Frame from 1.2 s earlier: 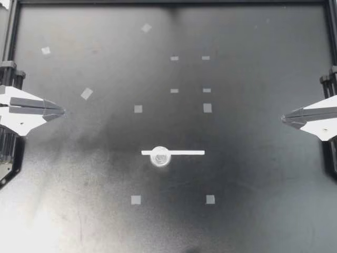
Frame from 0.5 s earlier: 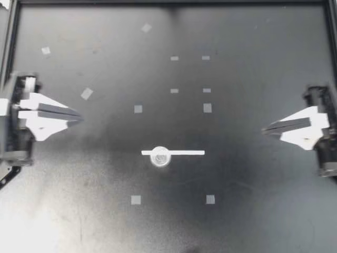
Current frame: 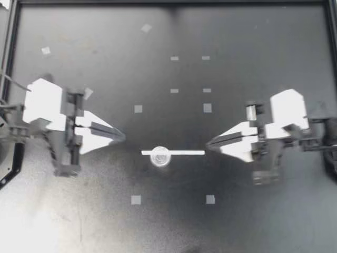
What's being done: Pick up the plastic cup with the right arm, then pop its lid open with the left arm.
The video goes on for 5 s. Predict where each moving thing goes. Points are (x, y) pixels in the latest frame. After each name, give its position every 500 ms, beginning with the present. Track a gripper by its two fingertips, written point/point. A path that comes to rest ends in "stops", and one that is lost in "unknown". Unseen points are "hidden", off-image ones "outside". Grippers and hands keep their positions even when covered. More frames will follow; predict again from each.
clear plastic cup: (161, 158) (161, 158) (161, 158) (161, 158) (161, 158) (161, 158) (161, 161) (161, 164) (169, 161) (194, 149) (186, 150)
clear plastic lid: (160, 157) (160, 157) (160, 157) (160, 157) (160, 157) (158, 157) (155, 160) (156, 164) (164, 161) (193, 148) (186, 150)
robot's left gripper: (115, 134)/(115, 134) (139, 154)/(139, 154) (147, 159)/(147, 159) (151, 157)/(151, 158) (151, 157)/(151, 157) (151, 157)/(151, 157) (151, 157)/(151, 157) (150, 158)/(150, 158) (144, 149)/(144, 150) (98, 132)/(97, 133) (139, 128)/(132, 148)
robot's right gripper: (216, 144)/(216, 141) (188, 169)/(188, 147) (179, 173)/(180, 151) (176, 179)/(177, 150) (173, 176)/(176, 147) (168, 171)/(170, 143) (164, 177)/(165, 148) (165, 172)/(166, 155) (171, 169)/(171, 155) (208, 156)/(204, 138) (191, 157)/(189, 138)

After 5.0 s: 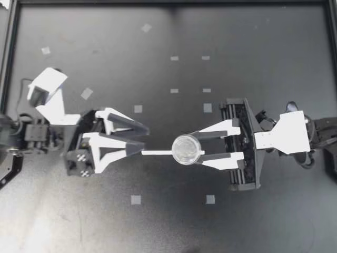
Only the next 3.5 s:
clear plastic cup: (186, 150) (186, 152) (185, 153) (189, 146) (189, 143) (186, 143) (183, 144) (183, 144)
clear plastic lid: (186, 150) (185, 151) (184, 152) hidden hidden hidden (67, 112) (67, 112)
robot's left gripper: (139, 128)/(132, 148) (161, 138)/(153, 147) (165, 146)/(155, 157) (154, 147)/(141, 164) (138, 140)/(132, 173) (145, 146)/(140, 177) stops
robot's right gripper: (191, 157)/(189, 138) (186, 159)/(184, 141) (183, 155)/(181, 138) (191, 153)/(190, 137) (191, 150)/(189, 135) (187, 153)/(186, 138) stops

